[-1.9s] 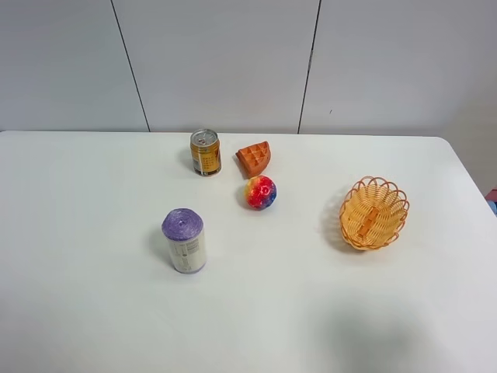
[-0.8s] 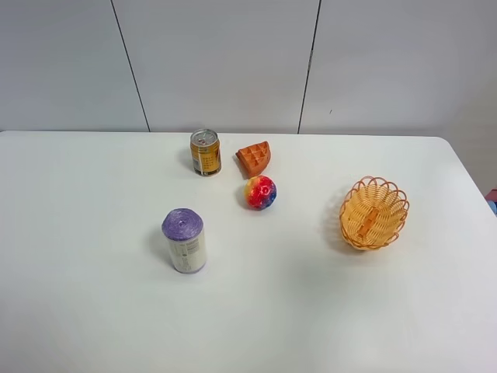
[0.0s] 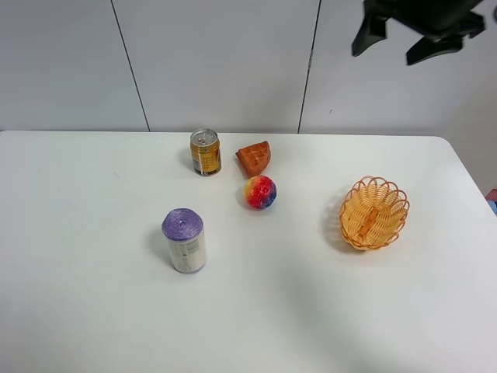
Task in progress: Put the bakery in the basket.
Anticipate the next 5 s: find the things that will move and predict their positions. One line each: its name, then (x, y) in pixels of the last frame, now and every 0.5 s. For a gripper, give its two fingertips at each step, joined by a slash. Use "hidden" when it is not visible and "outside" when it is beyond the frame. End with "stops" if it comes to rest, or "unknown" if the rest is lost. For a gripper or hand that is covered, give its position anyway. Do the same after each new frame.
brown waffle wedge: (254, 158) (254, 158) (254, 158) (254, 158) (254, 158) (254, 158) (254, 158) (254, 159) (254, 159) (257, 157) (289, 110)
black robot gripper: (354, 55)/(408, 64) (293, 110)/(340, 118) (270, 120)/(312, 129) (247, 141)/(289, 147) (245, 154)/(285, 158) (243, 166)/(282, 169) (241, 160)/(280, 164) (240, 156)/(278, 160) (241, 158)/(276, 161) (245, 158)/(274, 161) (276, 117)/(309, 111)

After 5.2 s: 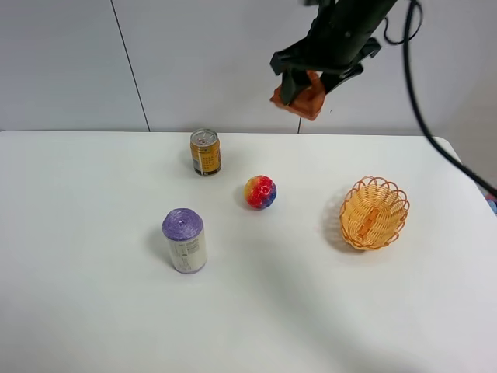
brown waffle wedge: (300, 95) (375, 145) (450, 195) (418, 205) (386, 216) (372, 219) stops
black robot gripper: (286, 103)/(321, 95) (359, 160)/(374, 138) (433, 216)/(428, 181) (400, 219)/(401, 190) (368, 221)/(375, 199) (383, 211)/(393, 190) (429, 191)/(440, 169) outside outside outside outside

